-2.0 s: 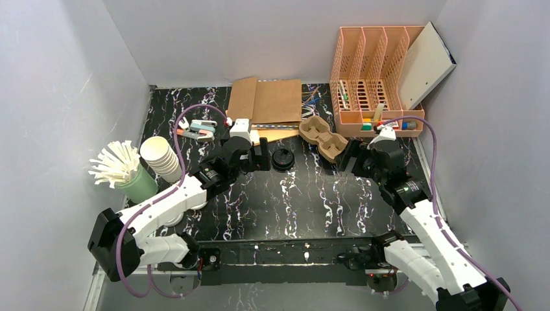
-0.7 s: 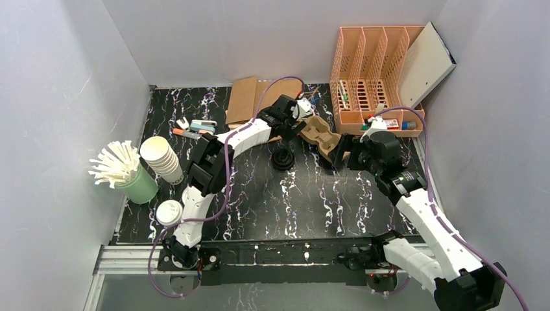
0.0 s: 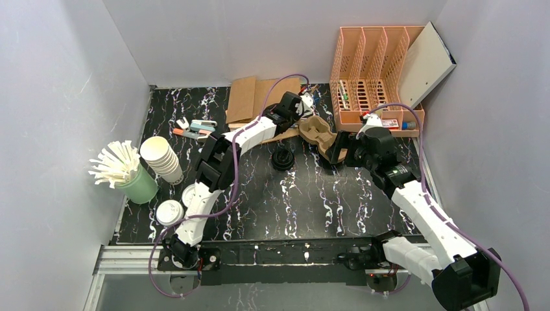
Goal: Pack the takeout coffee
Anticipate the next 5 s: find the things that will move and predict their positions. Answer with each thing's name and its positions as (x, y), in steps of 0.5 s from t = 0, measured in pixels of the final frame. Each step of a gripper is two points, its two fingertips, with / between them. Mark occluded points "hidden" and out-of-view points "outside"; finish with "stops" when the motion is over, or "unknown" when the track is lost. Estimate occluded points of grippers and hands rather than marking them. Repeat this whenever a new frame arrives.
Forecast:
brown paper bag: (265, 101) (264, 100) (269, 102) (278, 106) (287, 110) (289, 119) (288, 128) (287, 129) (288, 129) (289, 135) (288, 142)
robot's left gripper: (276, 114)/(283, 120) (282, 109)/(283, 111) (278, 104)/(278, 105) (264, 83)/(265, 84) (265, 114)/(266, 115) (266, 137)/(266, 137) (265, 138)/(266, 138) (266, 139)/(266, 140) (266, 140)/(267, 140) (265, 144)/(272, 147) (251, 144)/(271, 149)
robot's right gripper: (327, 151)/(349, 153) (327, 150)/(348, 152) (325, 148)/(346, 150) (322, 132)/(343, 135) (318, 114)/(335, 125) (313, 112)/(324, 125) (307, 126)/(316, 140) (301, 125)/(309, 138) (312, 122)/(318, 135) (306, 133)/(307, 134) (308, 151)/(308, 151)

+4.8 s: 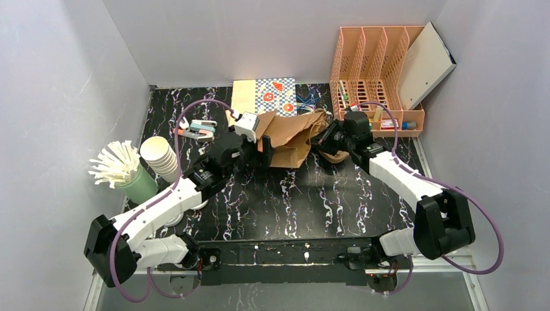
brown paper bag: (289, 138) (285, 149) (283, 156) (281, 159) (280, 154) (277, 149) (274, 150) (274, 151) (278, 152) (284, 152) (286, 155)
robot's left gripper: (254, 142)/(274, 148) (246, 148)/(269, 152) (255, 136)/(277, 142) (244, 150)/(268, 152) (245, 158)/(259, 159) (231, 157)/(240, 155) (227, 168)/(234, 164) (234, 167)/(234, 166) (233, 171)/(233, 171) (233, 178)/(233, 177) (229, 154)/(241, 149)
robot's right gripper: (308, 141)/(308, 141) (312, 155)/(312, 155) (313, 157)/(313, 157) (311, 153)/(311, 153) (309, 149)/(309, 149) (310, 141)/(310, 141) (313, 145)/(313, 145) (314, 146)/(314, 146) (319, 144)/(319, 144) (331, 138)/(331, 138) (320, 146)/(320, 146)

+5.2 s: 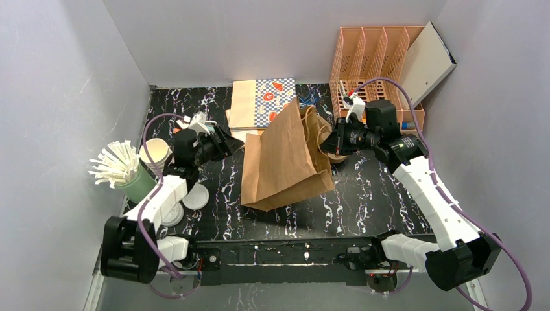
brown paper bag: (285, 157) (285, 158) (285, 158) (287, 157) (297, 151) (296, 154) (292, 156) stops
robot's left gripper: (231, 147)/(242, 142) (238, 147)/(246, 142) (243, 143)/(246, 142) (246, 144)/(246, 143) (245, 143)/(247, 142) (250, 137)/(256, 134) (257, 137)/(261, 135) (256, 136)/(257, 136) (250, 139)/(251, 138) stops
robot's right gripper: (319, 147)/(319, 147) (318, 148)/(318, 148) (317, 148)/(317, 148) (317, 147)/(317, 147) (331, 145)/(331, 145) (329, 148)/(329, 148) (326, 149)/(326, 149) (333, 148)/(333, 148) (339, 146)/(348, 146) (335, 134)/(347, 133) (316, 136)/(329, 136)

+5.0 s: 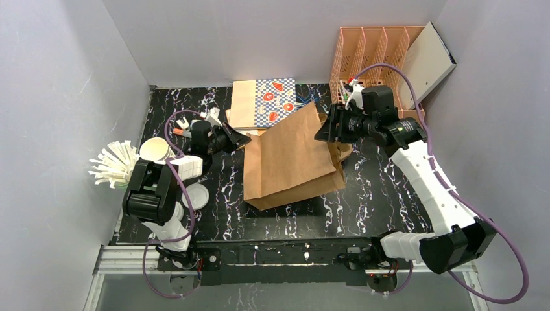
brown paper bag: (293, 158) (295, 158) (303, 154) (320, 156) (311, 158) (307, 160) (308, 159) (308, 161) (308, 161) (308, 161) (312, 161)
robot's left gripper: (250, 139)/(250, 138) (249, 140)/(250, 140) (249, 143)/(251, 141) (247, 147)/(252, 144) (258, 167)/(261, 166) (262, 164)/(266, 163) (264, 165)/(268, 164) (264, 162)/(268, 160) (265, 160)/(268, 159) (266, 161)/(269, 159) (269, 158)/(270, 158)
robot's right gripper: (316, 136)/(328, 136) (321, 133)/(321, 133) (328, 128)/(328, 128) (325, 122)/(325, 122) (314, 132)/(314, 132) stops

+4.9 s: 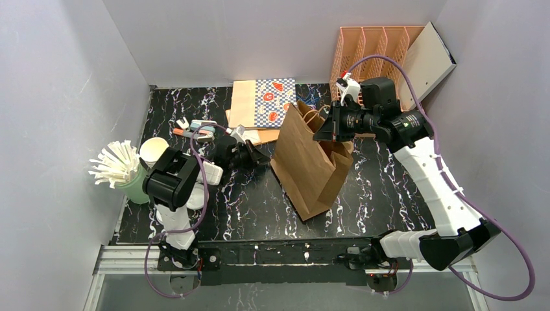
brown paper bag: (310, 161) (319, 161) (308, 166) (296, 171) (291, 174) (291, 174) (291, 174) (287, 177) (287, 177) (286, 174) (280, 167)
robot's left gripper: (269, 159)/(270, 159) (269, 159)/(270, 159) (259, 158)/(260, 158) (246, 145)/(254, 145) (227, 134)/(246, 129) (230, 134)/(247, 128) (234, 126)/(253, 119) (241, 127)/(258, 122) (243, 137)/(261, 130) (240, 145)/(257, 140) (230, 148)/(233, 148)
robot's right gripper: (314, 136)/(314, 136) (317, 133)/(317, 133) (308, 133)/(314, 133) (288, 141)/(299, 138) (296, 134)/(308, 128) (298, 144)/(311, 137) (290, 143)/(295, 140) (291, 143)/(291, 143) (291, 143)/(291, 143) (293, 140)/(293, 140) (299, 135)/(299, 135)

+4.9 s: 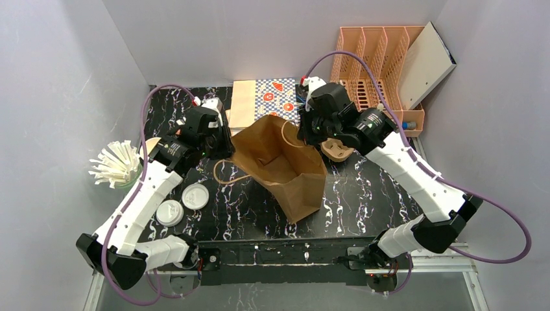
brown paper bag: (281, 168) (275, 162) (269, 165) (266, 172) (266, 168) (266, 168) (271, 164) (277, 154) (276, 151) (277, 158) (279, 161)
robot's left gripper: (230, 149)/(234, 149) (220, 135)/(222, 135) (231, 130)/(232, 130) (236, 131)/(237, 131) (235, 128)/(236, 128) (235, 128)/(236, 128) (234, 126)/(235, 126) (233, 124)/(234, 124) (232, 125)/(233, 125) (240, 124)/(242, 124) (240, 125)/(241, 125)
robot's right gripper: (299, 135)/(299, 135) (302, 131)/(302, 131) (283, 133)/(303, 124) (277, 121)/(277, 121) (243, 168)/(243, 168) (260, 167)/(260, 167) (282, 145)/(282, 145) (308, 133)/(308, 133) (303, 135)/(303, 135) (279, 157)/(279, 157) (281, 156)/(281, 156)

